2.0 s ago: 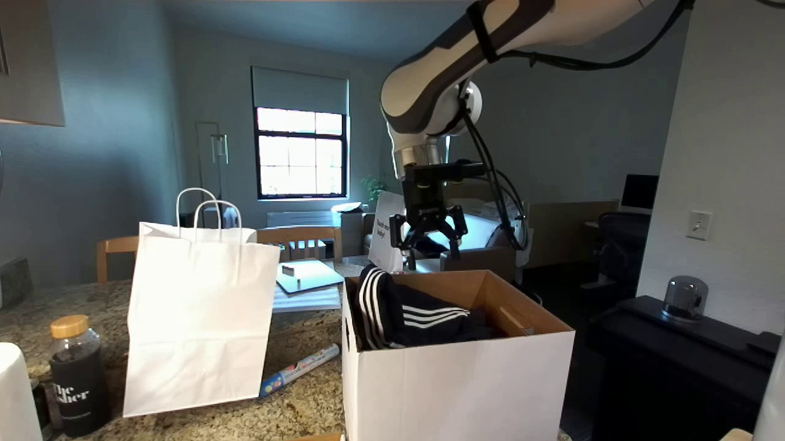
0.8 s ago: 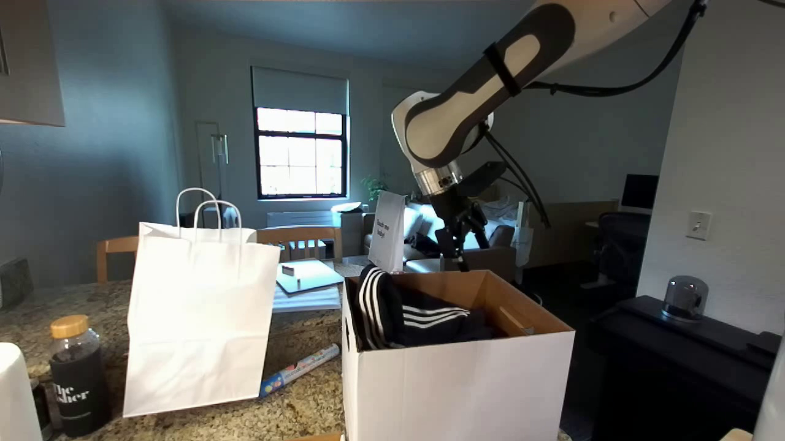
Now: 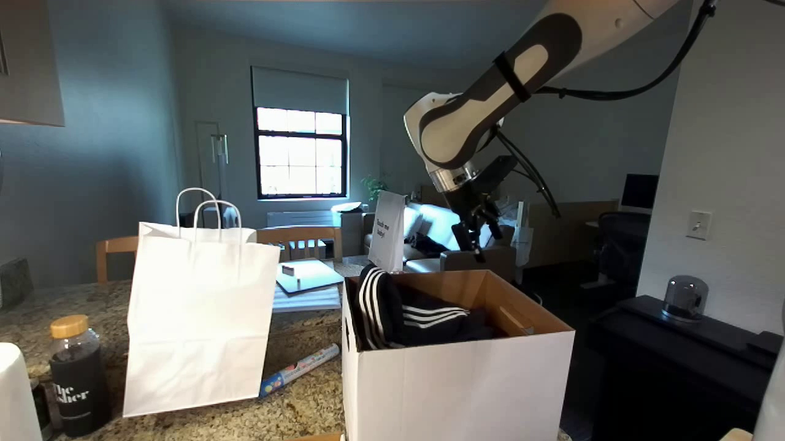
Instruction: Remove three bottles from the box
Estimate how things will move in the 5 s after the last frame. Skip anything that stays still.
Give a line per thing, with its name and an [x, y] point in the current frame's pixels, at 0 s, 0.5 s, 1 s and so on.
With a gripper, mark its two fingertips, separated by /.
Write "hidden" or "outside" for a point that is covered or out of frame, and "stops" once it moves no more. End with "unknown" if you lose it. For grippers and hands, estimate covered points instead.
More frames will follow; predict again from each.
gripper: [499, 238]/[483, 261] [507, 246]/[491, 265] [502, 273]/[484, 289] [469, 293]/[447, 307] [476, 312]/[457, 330] [500, 343]/[487, 366] [485, 357]/[472, 380] [477, 360]/[465, 384] [470, 355]/[459, 379] [468, 352]/[457, 377] [474, 359]/[463, 384]

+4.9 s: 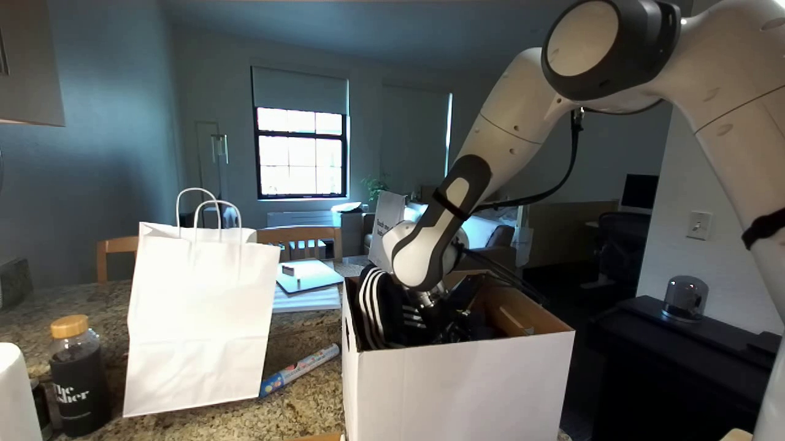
Fiji water bottle with blue cap: hidden hidden hidden hidden hidden [461, 338] [450, 320] [445, 288] [446, 253] [445, 240] [445, 243]
dark garment with white stripes: [415, 327] [413, 330] [413, 331] [413, 331] [412, 328] [411, 325] [410, 322] [414, 315] [421, 305] stops
gripper: [473, 356]/[461, 381] [481, 373]/[470, 399] [484, 379]/[475, 398] [484, 379]/[476, 397] [479, 370]/[469, 387] [457, 342]/[444, 358] [438, 321]/[423, 336] [433, 282]/[416, 295] [437, 246]/[420, 257] [435, 234]/[416, 244] [435, 236]/[418, 246]

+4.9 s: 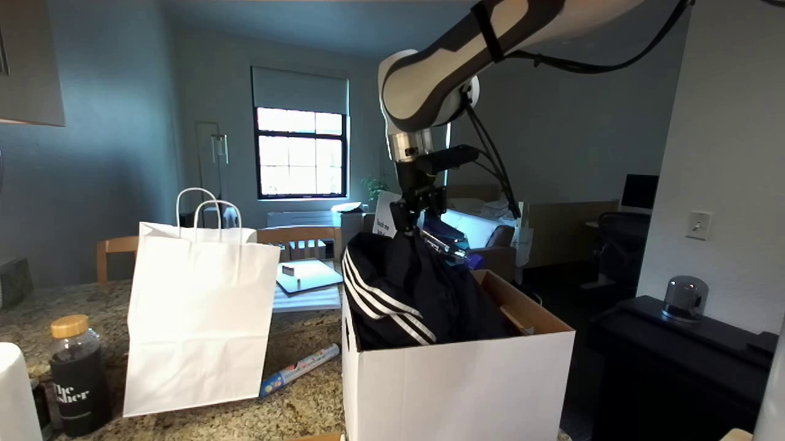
dark garment with white stripes: [421, 298] [421, 301] [413, 311] [409, 324] [408, 328] stops
gripper: [435, 236]/[418, 246] [435, 244]/[418, 254] [400, 250]/[382, 257] [408, 267]/[384, 277] [410, 279]/[396, 285] [445, 276]/[418, 287] [454, 305]/[427, 318] [442, 324]/[416, 339] [414, 328]/[387, 345] [412, 321]/[385, 336] [406, 319]/[384, 331]

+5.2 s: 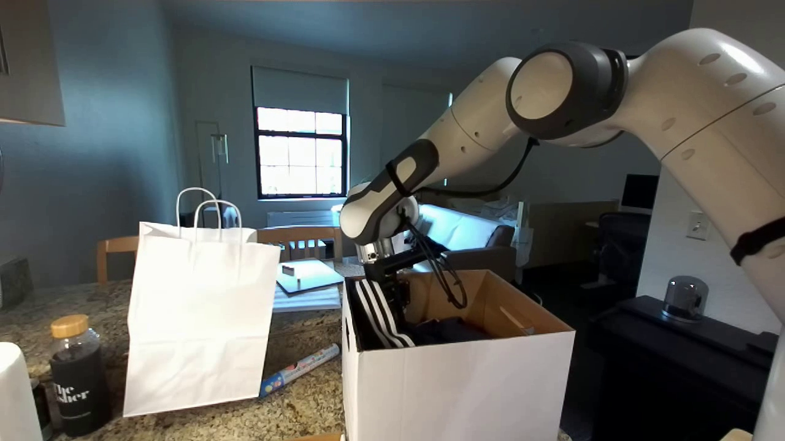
gripper: [402, 325]/[385, 334] [404, 325]/[388, 334] [424, 330]/[397, 345] [420, 337]/[399, 349] [413, 341]/[403, 347] [407, 333]/[404, 334] [427, 332]/[412, 341] [413, 329]/[389, 342] [405, 335]/[386, 345] [401, 332]/[388, 339] [405, 300]/[392, 307]

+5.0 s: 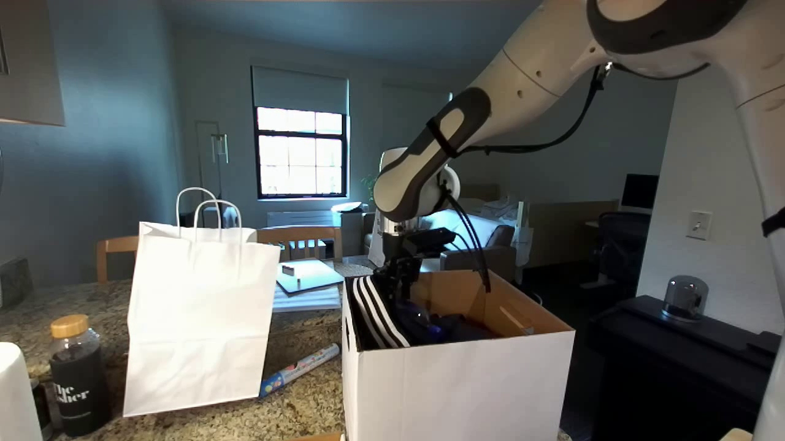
Fiji water bottle with blue cap: [415, 321] hidden hidden hidden hidden hidden hidden hidden [429, 313] [437, 278] [444, 250]
dark garment with white stripes: [407, 327] [409, 329] [410, 330] [410, 330] [409, 332] [408, 333] [408, 333] [409, 332] [413, 326] [423, 315] [430, 306]
gripper: [405, 300]/[392, 307] [412, 259]/[399, 264] [450, 286]/[430, 295] [451, 324]/[427, 340] [422, 320]/[399, 338] [415, 334]/[393, 354] [415, 340]/[399, 354] [414, 339]/[401, 351] [424, 302]/[409, 312] [436, 254]/[420, 261] [444, 247]/[425, 252]

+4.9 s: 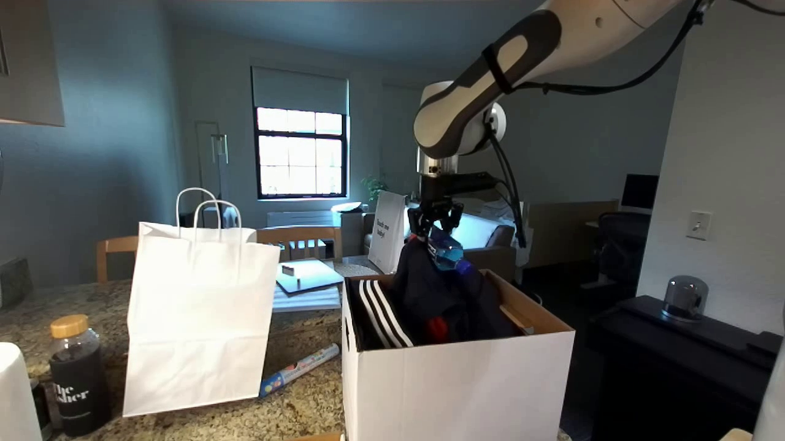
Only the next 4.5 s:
Fiji water bottle with blue cap: [444, 249] [441, 261] [435, 298] [421, 313] [403, 323] [372, 316] [350, 310] [352, 301] [364, 302] [381, 320]
dark garment with white stripes: [430, 306] [428, 308] [421, 323] [416, 328] [410, 330] [404, 325] [402, 319] [403, 318] [406, 319] [411, 326]
gripper: [443, 245]/[425, 250] [435, 256]/[417, 260] [428, 296]/[412, 303] [415, 328]/[403, 340] [391, 324]/[378, 338] [355, 311]/[332, 323] [345, 305]/[318, 315] [348, 290]/[321, 297] [364, 297]/[335, 302] [381, 320]/[353, 324]

